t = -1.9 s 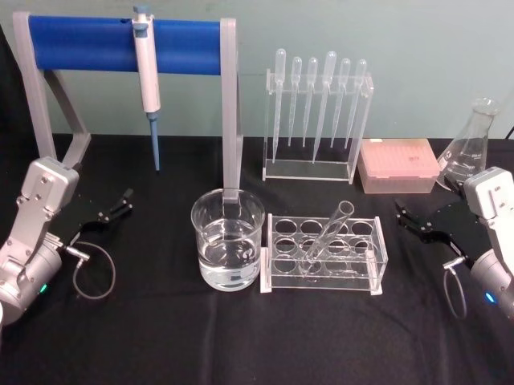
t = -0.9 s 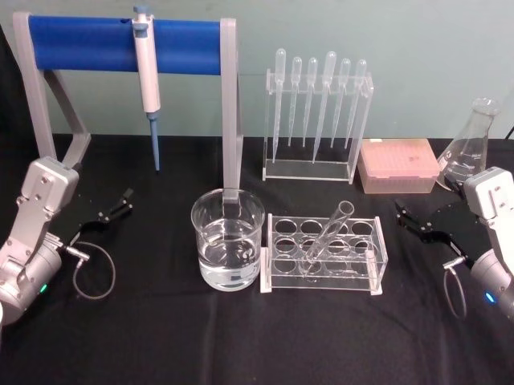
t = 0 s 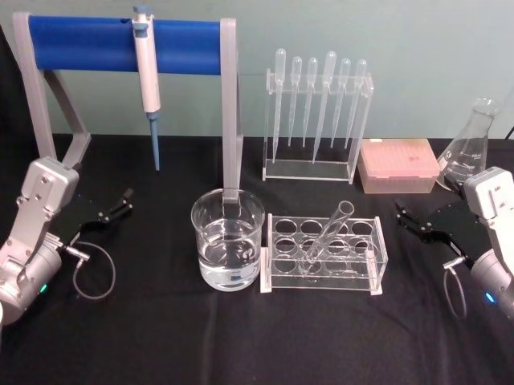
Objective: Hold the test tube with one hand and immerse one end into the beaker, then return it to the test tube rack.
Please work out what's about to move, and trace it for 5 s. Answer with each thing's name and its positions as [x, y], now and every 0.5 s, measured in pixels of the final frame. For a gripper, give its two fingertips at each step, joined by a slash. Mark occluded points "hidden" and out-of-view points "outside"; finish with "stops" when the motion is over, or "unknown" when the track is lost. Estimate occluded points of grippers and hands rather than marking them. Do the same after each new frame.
glass test tube: [326, 238] [326, 238] [326, 238] [326, 238] [326, 238] [326, 238] [326, 238] [326, 238] [326, 238] [326, 238] [328, 228]
robot's right gripper: [400, 207]/[445, 182] [404, 187]/[451, 163] [409, 209]/[449, 178] [396, 252]/[422, 208] [360, 271]/[375, 221] [342, 257]/[355, 210] [330, 248]/[343, 200] [325, 250]/[338, 202] [326, 242]/[335, 209] [332, 231]/[335, 219] [331, 231]/[334, 219]

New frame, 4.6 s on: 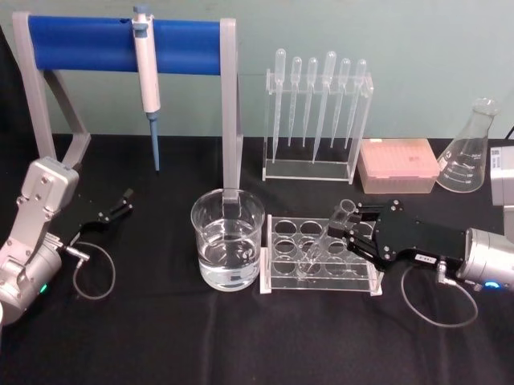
glass test tube: [326, 238] [329, 225] [331, 212] [336, 194] [335, 177] [332, 170] stops
robot's right gripper: [332, 231]/[335, 219] [331, 228]/[334, 216] [334, 206]/[337, 194] [340, 182]/[343, 169] [338, 166]/[341, 152] [336, 155]/[338, 142] stops

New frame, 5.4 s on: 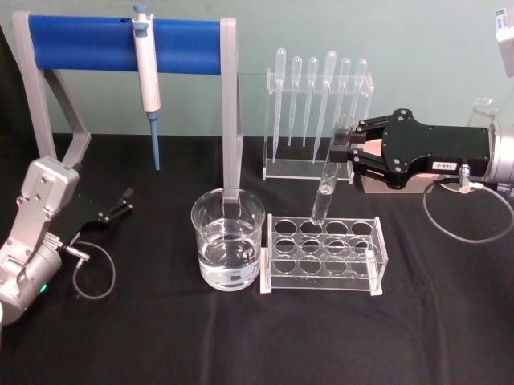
glass test tube: [332, 170] [294, 153] [257, 152] [238, 177] [236, 196] [236, 207] [235, 216] [235, 220] stops
robot's right gripper: [334, 156]/[337, 143] [307, 140]/[309, 127] [251, 136]/[252, 122] [232, 163]/[234, 150] [234, 190]/[236, 177] [233, 197]/[235, 185] [234, 209]/[236, 196] [234, 214]/[235, 202] stops

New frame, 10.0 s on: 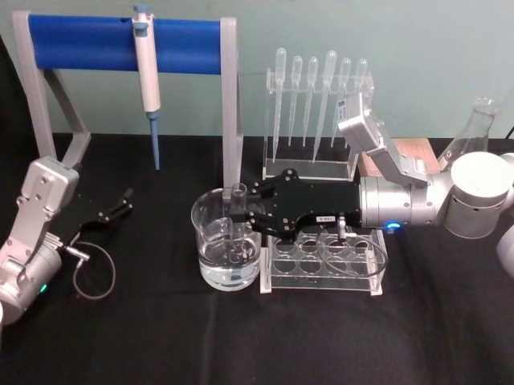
glass test tube: [237, 224] [237, 224] [237, 224] [237, 221] [238, 191] [269, 154] [318, 159] [335, 182] [332, 199] [327, 209] [323, 224]
robot's right gripper: [235, 217]/[237, 205] [235, 217]/[237, 205] [235, 217]/[237, 205] [235, 217]/[237, 205] [236, 185]/[238, 172] [262, 135]/[264, 120] [332, 146]/[335, 131] [337, 176]/[339, 162] [336, 189]/[338, 176] [330, 200]/[332, 186] [326, 217]/[328, 204]

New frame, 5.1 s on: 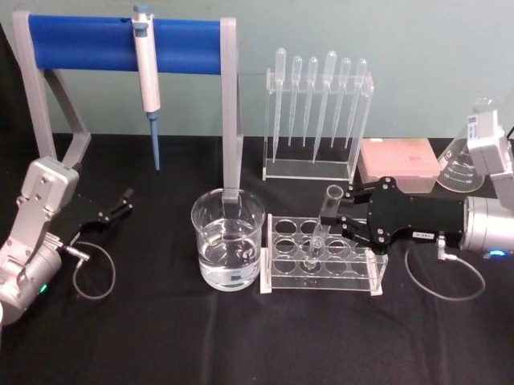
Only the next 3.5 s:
glass test tube: [322, 227] [322, 234] [322, 236] [320, 238] stops
robot's right gripper: [325, 219]/[327, 206] [324, 227]/[327, 214] [325, 227]/[328, 214] [322, 234]/[330, 197] [334, 215]/[350, 156] [368, 172]/[408, 139] [380, 180]/[425, 157] [379, 181]/[424, 159]

